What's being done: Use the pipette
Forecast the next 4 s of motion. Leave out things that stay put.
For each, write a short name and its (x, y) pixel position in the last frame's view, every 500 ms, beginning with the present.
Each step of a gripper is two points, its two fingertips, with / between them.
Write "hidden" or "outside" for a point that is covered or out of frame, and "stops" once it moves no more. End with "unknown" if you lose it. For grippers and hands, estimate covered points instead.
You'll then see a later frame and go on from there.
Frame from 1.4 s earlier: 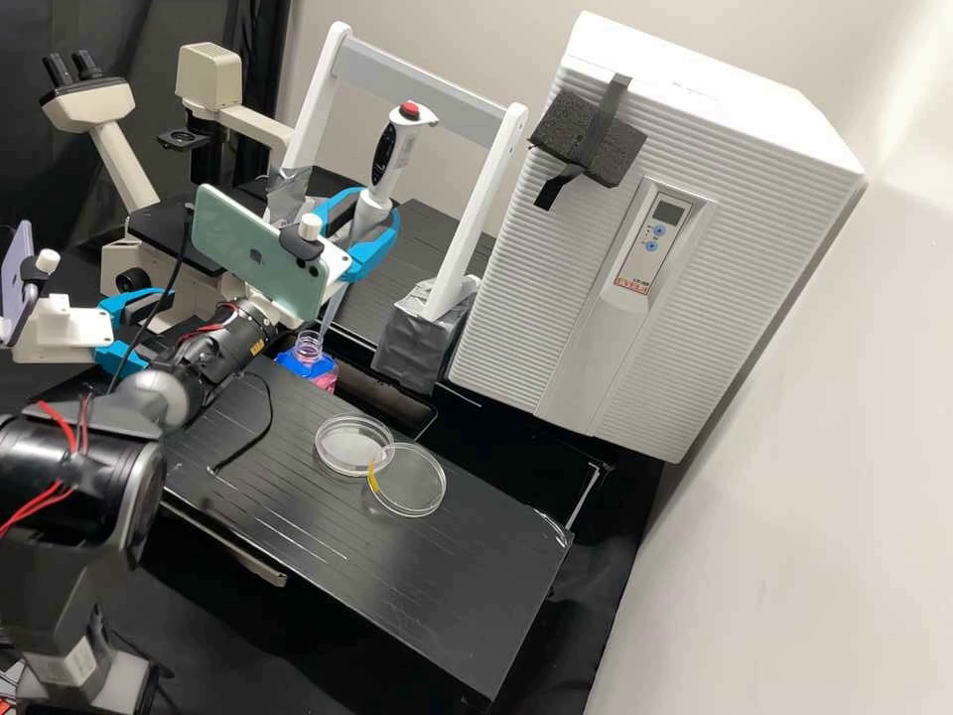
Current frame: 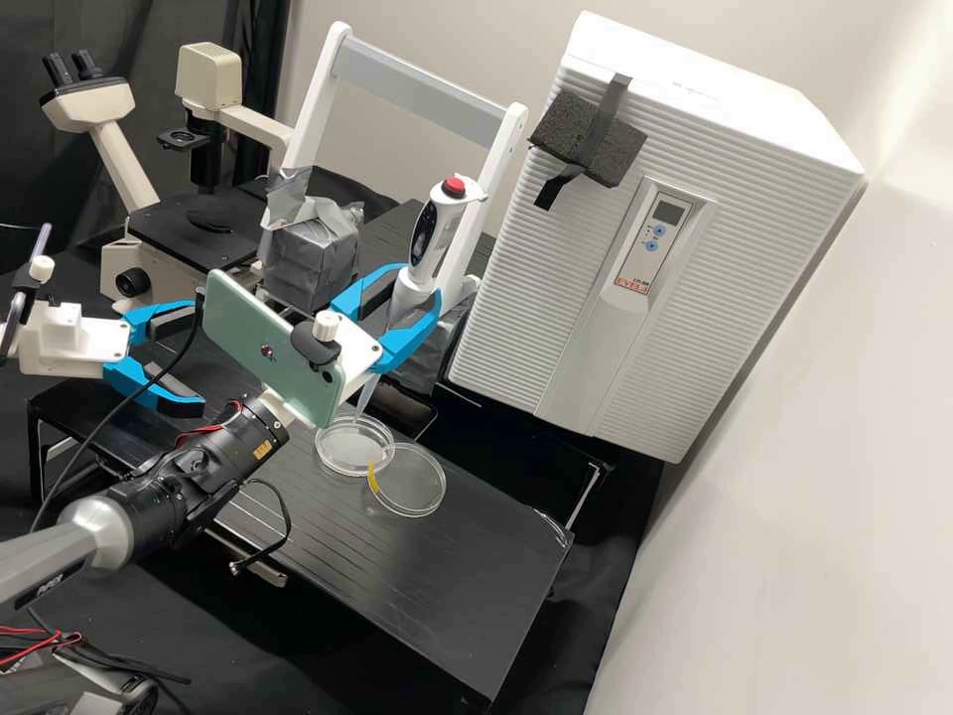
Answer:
white pipette with red button: (414, 281) (413, 281) (406, 262) (390, 167) (382, 108) (379, 129) (379, 142) (380, 149) (381, 155)
robot's left gripper: (172, 402)/(191, 312) (174, 401)/(196, 309) (178, 387)/(193, 297) (175, 282)/(156, 211) (190, 200)/(155, 137) (200, 151)/(160, 83) stops
robot's right gripper: (430, 299)/(401, 276) (429, 301)/(401, 277) (425, 290)/(396, 267) (406, 169)/(375, 154) (402, 115)/(371, 103) (400, 138)/(371, 128) (415, 156)/(387, 143) (404, 156)/(376, 142) (400, 159)/(372, 146)

